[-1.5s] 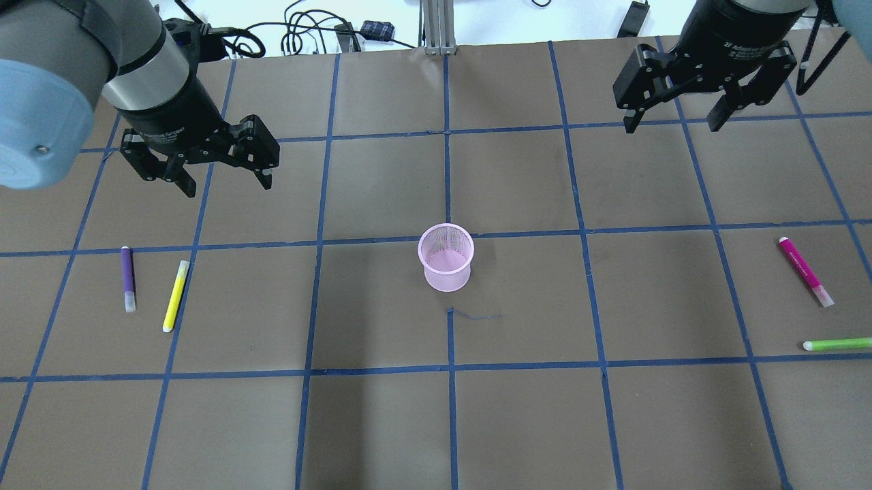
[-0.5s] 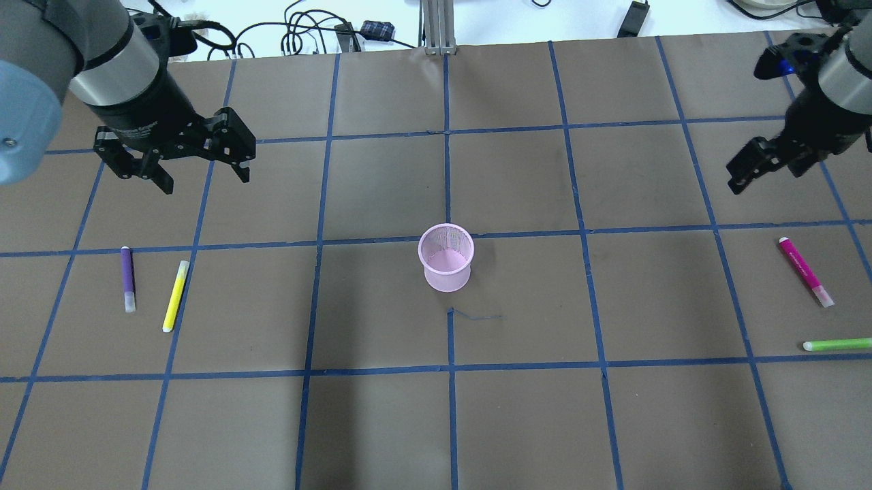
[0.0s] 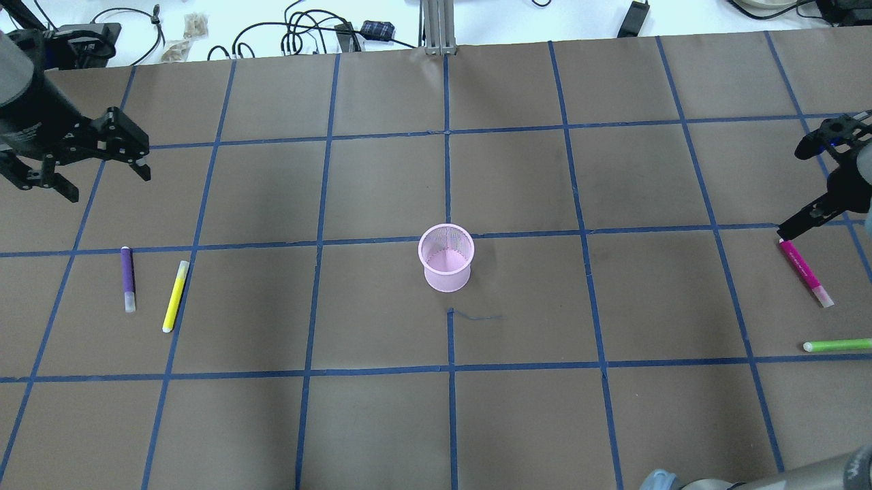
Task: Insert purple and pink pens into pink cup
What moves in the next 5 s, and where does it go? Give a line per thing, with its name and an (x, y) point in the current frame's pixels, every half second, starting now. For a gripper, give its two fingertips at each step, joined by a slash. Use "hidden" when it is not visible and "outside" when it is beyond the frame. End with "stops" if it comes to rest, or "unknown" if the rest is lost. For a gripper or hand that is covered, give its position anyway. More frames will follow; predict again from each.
purple pen: (128, 279) (128, 279) (128, 279) (128, 279) (128, 279) (128, 279) (128, 279) (114, 267) (97, 252) (115, 227) (137, 201)
pink pen: (805, 272) (805, 272) (805, 272) (810, 271) (827, 255) (731, 199) (579, 182) (501, 194) (444, 212) hidden hidden
robot's left gripper: (82, 196)/(148, 177) (29, 216)/(88, 196) (57, 244)/(108, 225) (83, 256)/(130, 237) (99, 261)/(139, 245) (112, 263)/(139, 252) (118, 264)/(140, 256) (119, 258)/(127, 255) (91, 233)/(100, 229) (94, 201)/(104, 198) (125, 173)/(135, 170)
robot's right gripper: (785, 233)/(829, 209) (775, 247)/(811, 223) (778, 254)/(806, 237) (785, 253)/(796, 246) (799, 234)/(807, 230) (718, 171)/(727, 168) (558, 148)/(568, 145) (464, 164)/(475, 160) (430, 184)/(441, 181) (423, 185)/(434, 183) (430, 197)/(440, 195)

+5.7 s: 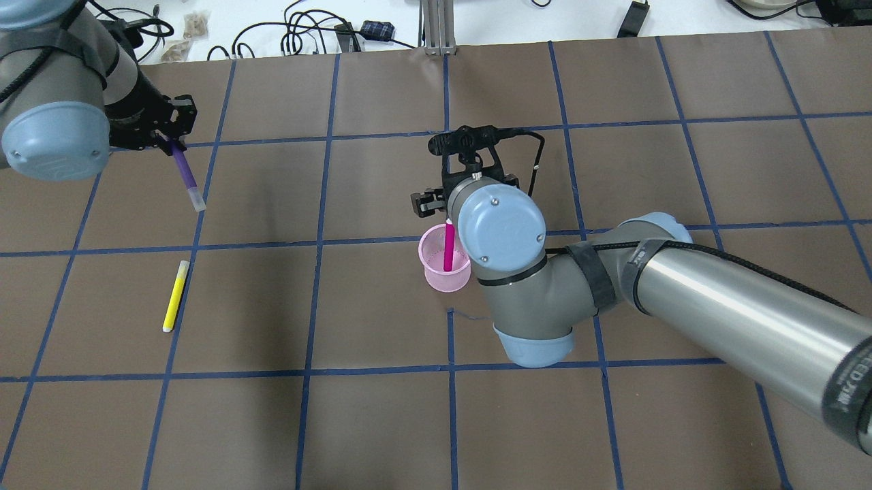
purple pen: (185, 174) (272, 158) (365, 167) (405, 188) hidden hidden hidden hidden hidden (440, 250) (440, 250)
robot's left gripper: (173, 150)/(183, 146) (257, 133)/(266, 128) (347, 143)/(356, 137) (393, 175)/(401, 170) (412, 198)/(420, 192) (417, 209)/(424, 203) (424, 217)/(435, 209) (412, 214)/(451, 191) (354, 175)/(410, 163) (253, 143)/(315, 140) (185, 168)/(248, 171)
robot's right gripper: (433, 193)/(486, 183) (516, 155)/(574, 153) (574, 147)/(639, 148) (591, 175)/(659, 166) (596, 182)/(664, 171) (597, 184)/(665, 173) (597, 184)/(665, 173) (598, 184)/(666, 173) (598, 183)/(666, 173) (599, 177)/(668, 167) (600, 154)/(669, 143)

